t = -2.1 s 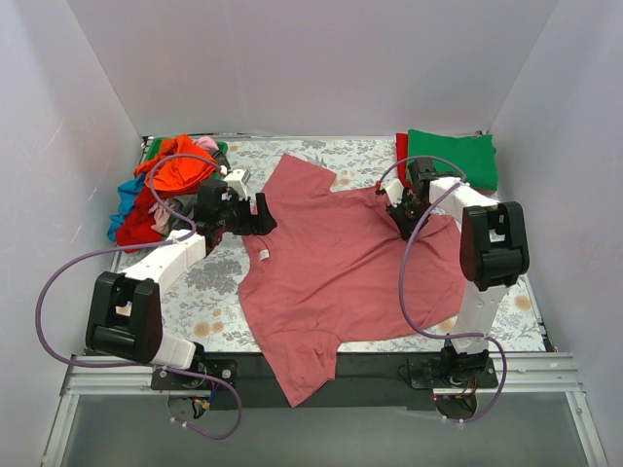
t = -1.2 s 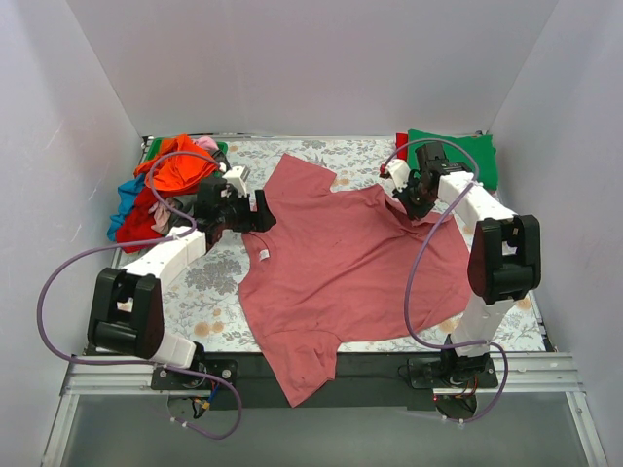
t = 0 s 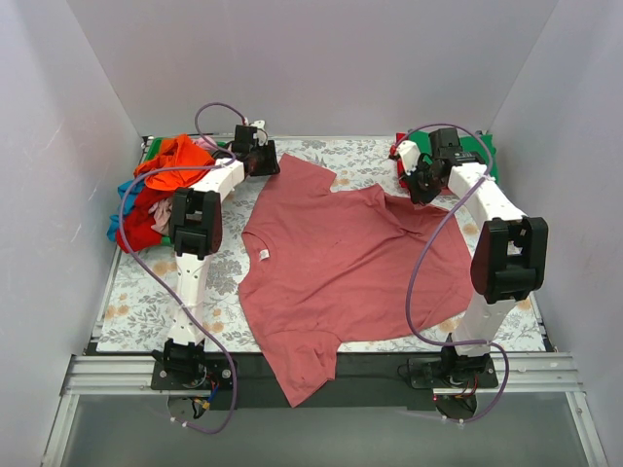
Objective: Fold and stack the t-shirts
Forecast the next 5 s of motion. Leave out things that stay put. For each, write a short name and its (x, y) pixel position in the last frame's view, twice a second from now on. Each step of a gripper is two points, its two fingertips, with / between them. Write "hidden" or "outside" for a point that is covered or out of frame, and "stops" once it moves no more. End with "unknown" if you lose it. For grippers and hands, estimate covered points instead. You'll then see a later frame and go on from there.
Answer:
robot's left gripper: (269, 173)/(280, 172) (271, 188)/(272, 188) (264, 213)/(266, 213) (257, 216)/(264, 215) (251, 198)/(267, 197) (248, 188)/(267, 185) (255, 187)/(272, 183) (250, 192)/(266, 187) (242, 195)/(258, 189) (246, 192)/(254, 189) (254, 188)/(256, 188)
robot's right gripper: (413, 201)/(413, 201) (413, 211)/(413, 211) (418, 220)/(418, 220) (417, 222)/(417, 222) stops

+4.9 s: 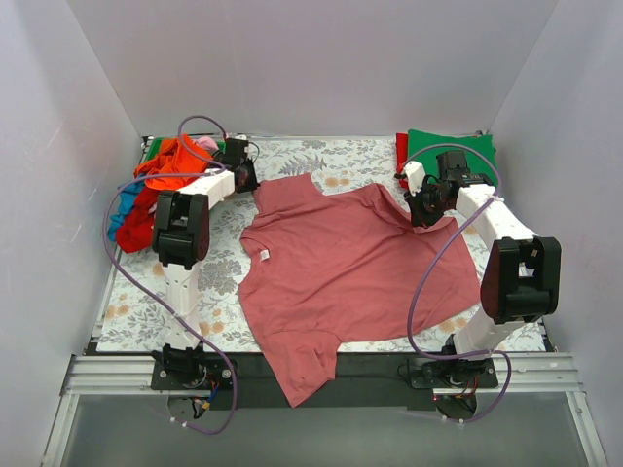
salmon pink t-shirt: (346, 273) (346, 273) (347, 262) (342, 245) (333, 190) (331, 200) (329, 226) (332, 250) (342, 269) stops
robot's left gripper: (252, 188)/(255, 188) (257, 189)/(258, 188) (246, 137)/(248, 137) (225, 111)/(228, 110) (174, 60)/(176, 59) (63, 10)/(66, 10) (54, 7)/(58, 7) (207, 119)/(210, 119) (228, 162)/(231, 161) (233, 156)/(235, 156) (238, 140)/(240, 139)
robot's right gripper: (413, 224)/(413, 224) (415, 220)/(415, 220) (433, 176)/(433, 176) (455, 143)/(455, 143) (513, 93)/(513, 93) (608, 78)/(608, 78) (597, 80)/(597, 80) (472, 153)/(472, 153) (439, 168)/(439, 168) (434, 168)/(434, 168) (437, 161)/(437, 161)

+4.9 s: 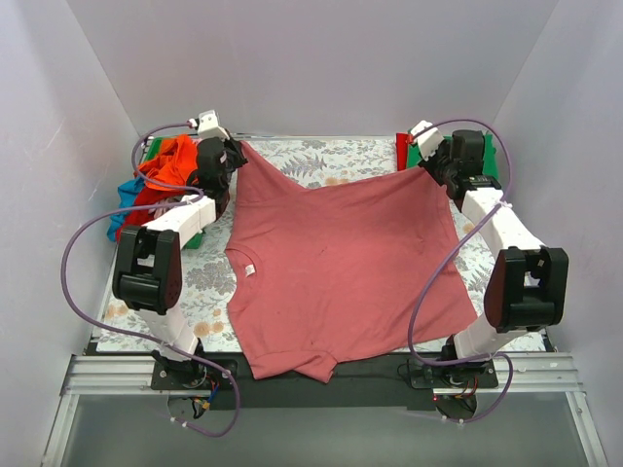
salmon pink t-shirt: (342, 267) (342, 267) (342, 270) (342, 270) (342, 272) (342, 273) (342, 276) (343, 279) (344, 283) (344, 287) (345, 289)
robot's left gripper: (237, 143)/(239, 142) (241, 143)/(243, 143) (244, 163)/(246, 162) (243, 162)/(245, 161) (242, 164)/(244, 164) (242, 173)/(244, 172) (241, 181)/(243, 181) (241, 195)/(243, 195) (243, 207)/(245, 207) (245, 215)/(247, 215) (245, 223)/(247, 223)
robot's right gripper: (437, 163)/(437, 163) (436, 163)/(436, 163) (432, 171)/(432, 171) (430, 177)/(430, 177) (434, 185)/(434, 185) (434, 188)/(434, 188) (435, 190)/(435, 190) (443, 198)/(443, 198) (446, 202)/(446, 202) (448, 206)/(448, 206) (450, 214)/(450, 214)

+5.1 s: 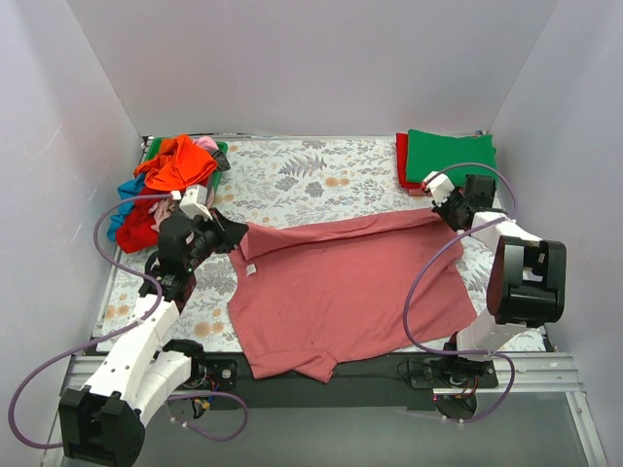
robot's left gripper: (246, 225)/(247, 225) (250, 237)/(252, 237) (255, 254)/(258, 253) (253, 267)/(270, 259) (271, 263)/(290, 258) (270, 263)/(290, 260) (275, 261)/(293, 258) (273, 259)/(292, 257) (267, 253)/(287, 251) (275, 246)/(293, 244) (280, 253)/(297, 250)
robot's right gripper: (449, 216)/(449, 216) (457, 226)/(472, 211) (437, 232)/(453, 217) (421, 239)/(436, 224) (414, 258)/(429, 242) stops

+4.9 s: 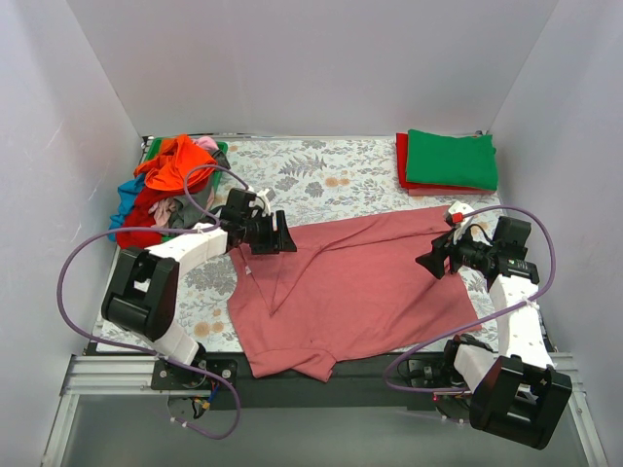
robot's left gripper: (279, 252)/(296, 249) (282, 254)/(299, 251) (282, 257)/(299, 255) (283, 261)/(297, 259) (287, 264)/(290, 263) (294, 263)/(296, 263) (302, 269)/(303, 269) (313, 276)/(317, 276) (279, 245)/(301, 246) (237, 240)/(265, 236) (228, 244)/(258, 239)

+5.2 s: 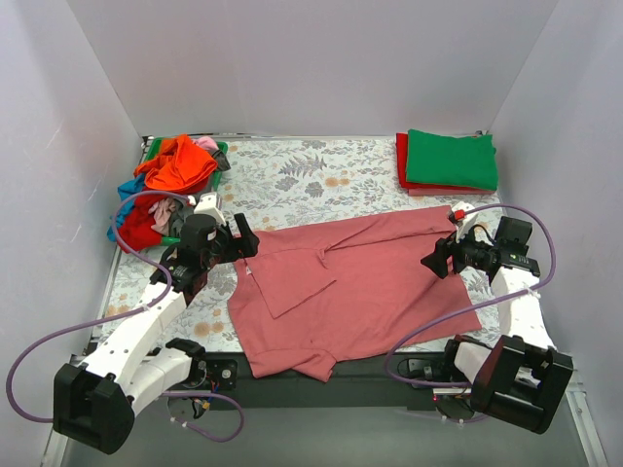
robot's left gripper: (227, 244)/(257, 238) (227, 244)/(257, 238) (227, 244)/(257, 238) (226, 244)/(257, 238) (226, 244)/(257, 238) (222, 245)/(253, 235) (226, 253)/(254, 237) (227, 255)/(254, 240) (228, 248)/(253, 236) (234, 241)/(245, 237) (238, 235)/(241, 234)
robot's right gripper: (421, 259)/(438, 246) (423, 260)/(439, 247) (423, 260)/(440, 247) (424, 259)/(441, 246) (425, 258)/(442, 246) (431, 251)/(449, 241) (447, 217)/(464, 214) (444, 213)/(458, 212) (443, 213)/(449, 212) (444, 214)/(444, 214) (449, 203)/(449, 203)

